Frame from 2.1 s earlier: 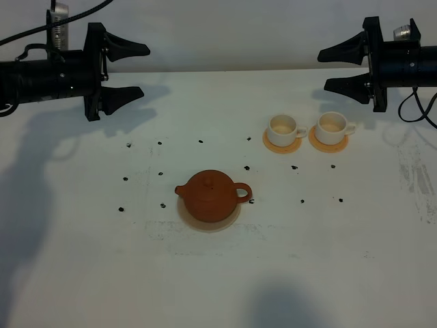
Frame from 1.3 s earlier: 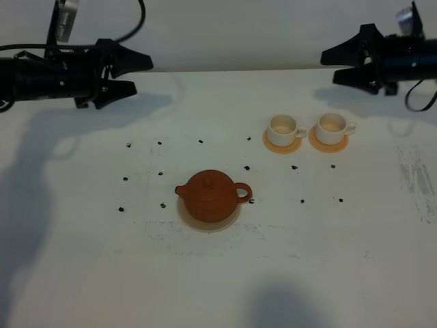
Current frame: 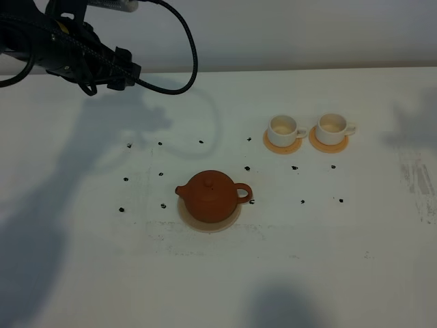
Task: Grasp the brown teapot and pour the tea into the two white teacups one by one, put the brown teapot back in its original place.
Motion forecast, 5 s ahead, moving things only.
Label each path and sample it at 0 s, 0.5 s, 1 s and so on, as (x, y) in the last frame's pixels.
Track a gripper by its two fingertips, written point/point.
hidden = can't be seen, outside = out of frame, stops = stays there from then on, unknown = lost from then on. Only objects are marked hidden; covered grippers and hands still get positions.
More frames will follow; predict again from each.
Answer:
left gripper: (132, 80)/(117, 78) (146, 89)/(129, 85) (183, 110)/(164, 104) (202, 119)/(182, 113) (204, 116)/(185, 111) (210, 122)/(190, 116) (226, 135)/(207, 127) (243, 147)/(225, 138) (263, 154)/(247, 144) (264, 182)/(253, 166) (248, 192)/(243, 174)

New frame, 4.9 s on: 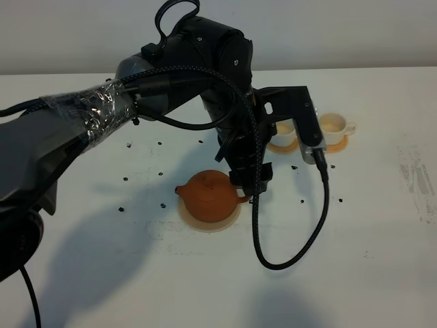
left gripper: (249, 191)/(243, 173) (245, 199)/(241, 180) (243, 205)/(240, 186) (243, 209)/(240, 190) (244, 212)/(241, 193) (244, 216)/(242, 196) (241, 220)/(241, 197) (245, 216)/(242, 196) (249, 217)/(244, 196) (245, 222)/(243, 200) (243, 222)/(242, 202)

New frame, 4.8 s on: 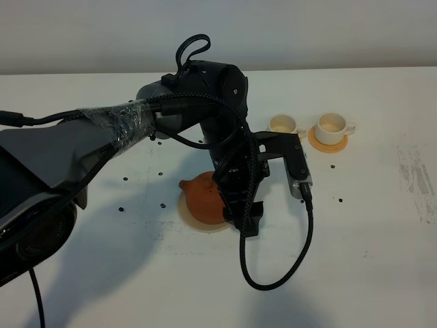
left gripper: (244, 223)/(242, 202) (241, 220)/(241, 202) (244, 210)/(241, 193) (257, 214)/(250, 196) (260, 219)/(251, 200) (254, 223)/(244, 204) (247, 227)/(238, 208) (244, 228)/(235, 208) stops

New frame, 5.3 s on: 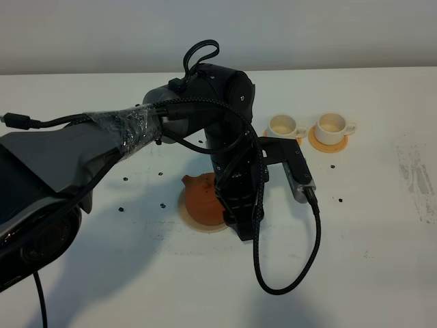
left gripper: (242, 230)/(236, 209) (242, 230)/(236, 209) (239, 232)/(234, 211) (234, 234)/(231, 214) (230, 235)/(229, 214) (226, 235)/(226, 214) (220, 239)/(220, 217) (216, 241)/(218, 219) (210, 245)/(212, 223) (206, 244)/(208, 222) (202, 241)/(204, 219)

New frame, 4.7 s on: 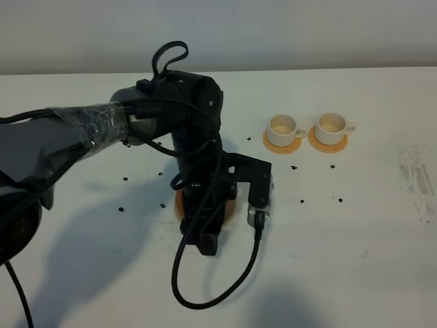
left gripper: (204, 243)/(206, 221) (201, 240)/(203, 219) (202, 241)/(204, 220) (208, 243)/(207, 222) (219, 244)/(213, 223) (224, 225)/(210, 206) (227, 207)/(197, 184) (217, 196)/(187, 177) (191, 220)/(161, 202) (185, 245)/(154, 231) (194, 234)/(160, 229)

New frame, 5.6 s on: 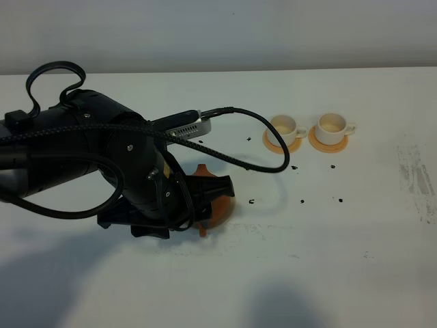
left gripper: (205, 223)/(165, 226) (204, 227)/(166, 229) (206, 231)/(167, 231) (210, 234)/(172, 233) (207, 237)/(170, 234) (204, 237)/(168, 234) (207, 235)/(170, 233) (207, 234)/(171, 231) (199, 234)/(164, 229) (189, 230)/(155, 221) (184, 225)/(152, 215)

